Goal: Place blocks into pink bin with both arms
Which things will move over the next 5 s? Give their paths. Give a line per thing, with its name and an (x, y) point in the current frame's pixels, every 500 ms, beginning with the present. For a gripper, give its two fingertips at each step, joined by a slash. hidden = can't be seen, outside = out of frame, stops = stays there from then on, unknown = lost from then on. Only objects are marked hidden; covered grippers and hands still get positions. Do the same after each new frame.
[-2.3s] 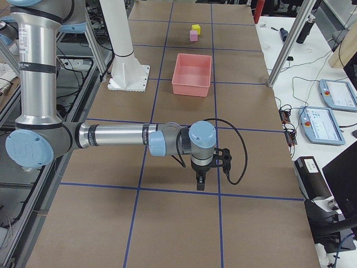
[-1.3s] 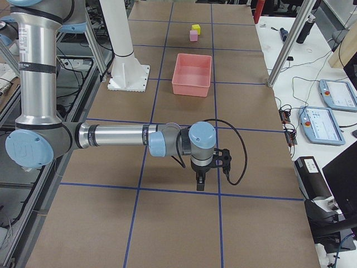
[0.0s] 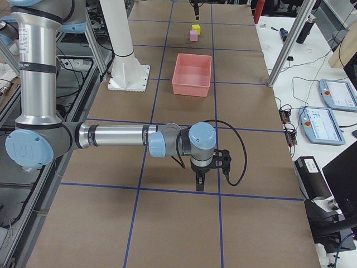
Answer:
pink block: (194, 36) (194, 36) (194, 36) (194, 36) (194, 36) (194, 36) (194, 36) (194, 35) (196, 34) (200, 28) (206, 21)
robot's left gripper: (195, 18)/(196, 22) (189, 29)/(190, 35) (187, 32)/(188, 37) (187, 33)/(188, 39) (188, 35)/(189, 40) (188, 35)/(189, 41) (189, 34)/(190, 40) (191, 35)/(192, 41) (193, 35)/(194, 40) (198, 28)/(199, 31) (205, 20)/(206, 23)
robot's right gripper: (200, 168)/(200, 187) (200, 168)/(200, 188) (200, 168)/(200, 188) (200, 169)/(199, 188) (200, 169)/(199, 188) (200, 169)/(199, 188) (200, 169)/(200, 188) (200, 169)/(199, 188) (201, 168)/(200, 187) (202, 162)/(203, 181) (207, 142)/(211, 159)

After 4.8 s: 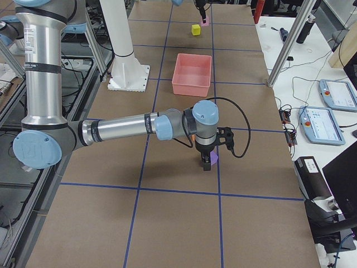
pink block: (205, 21) (207, 23) (209, 26) (208, 32) (206, 37) (205, 40) (204, 42) (200, 50) (192, 63) hidden hidden
orange block: (197, 133) (197, 133) (197, 133) (197, 133) (197, 133) (197, 133) (197, 133) (198, 132) (200, 130) (209, 104) (212, 81)
robot's left gripper: (203, 22)/(204, 25) (207, 18)/(210, 21) (205, 29)/(208, 31) (204, 36)/(207, 39) (203, 38)/(207, 42) (203, 40)/(206, 43) (203, 41)/(206, 44) (197, 50)/(200, 54) (190, 56)/(193, 61) (193, 48)/(195, 54) (202, 29)/(202, 37)
robot's right gripper: (204, 149)/(207, 167) (209, 131)/(212, 148) (203, 117)/(205, 131) (198, 117)/(201, 130) (199, 120)/(201, 133) (198, 123)/(202, 136) (197, 126)/(200, 138) (197, 127)/(200, 138) (201, 126)/(203, 134) (214, 105)/(215, 114) (214, 74)/(215, 82)

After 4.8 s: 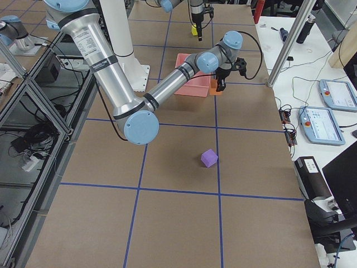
yellow block: (196, 30) hidden hidden hidden hidden hidden hidden hidden (195, 22) (192, 32) (189, 41)
orange block: (216, 87) (205, 69) (199, 62) (197, 64) (195, 65) (194, 71) stops
robot's left gripper: (199, 35)/(199, 42) (207, 20)/(206, 27) (207, 11)/(207, 18) (207, 15)/(208, 21) (202, 23)/(204, 28) (198, 26)/(200, 31) (195, 27)/(197, 33) (194, 28)/(194, 31) (194, 21)/(195, 24) (199, 17)/(201, 20) (192, 36)/(195, 38)
robot's right gripper: (216, 82)/(218, 91) (206, 62)/(207, 69) (197, 56)/(198, 62) (197, 57)/(198, 63) (195, 62)/(196, 68) (194, 61)/(194, 69) (195, 60)/(195, 69) (202, 58)/(202, 68) (213, 69)/(214, 79) (216, 99)/(221, 110) (210, 122)/(217, 133)

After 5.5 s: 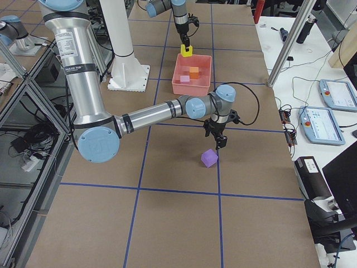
yellow block: (186, 51) (187, 57) (188, 64) (189, 66) (189, 66) (189, 66) (189, 66) hidden hidden hidden (189, 66)
purple block: (209, 158) (209, 158) (210, 157) (210, 158) (211, 157) (210, 155) (213, 144) (219, 111) (213, 91) (198, 80) (189, 75)
robot's left gripper: (184, 49)/(187, 53) (182, 49)/(185, 55) (182, 48)/(186, 54) (183, 48)/(186, 54) (183, 48)/(186, 54) (183, 48)/(186, 54) (183, 47)/(186, 53) (189, 36)/(190, 43) (200, 18)/(200, 26) (203, 6)/(200, 14) (204, 4)/(201, 12)
robot's right gripper: (207, 137)/(217, 149) (206, 150)/(216, 162) (206, 152)/(216, 164) (205, 149)/(215, 161) (205, 149)/(215, 162) (203, 149)/(212, 161) (212, 146)/(218, 154) (223, 112)/(228, 120) (206, 74)/(207, 81) (189, 66)/(189, 72) (191, 67)/(191, 76)

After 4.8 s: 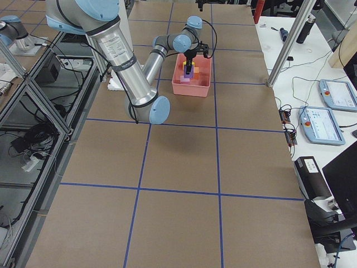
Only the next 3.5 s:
purple block: (189, 72) (191, 80) (192, 85) hidden (192, 85) stops
robot's left gripper: (203, 5)/(200, 13) (207, 1)/(204, 10) outside/(208, 1) outside outside outside stops
robot's right gripper: (188, 67)/(188, 74) (198, 70)/(197, 80) (207, 87)/(209, 98) (207, 122)/(215, 136) (209, 157)/(215, 175) (200, 172)/(204, 192) (197, 176)/(200, 196) (197, 176)/(200, 196)

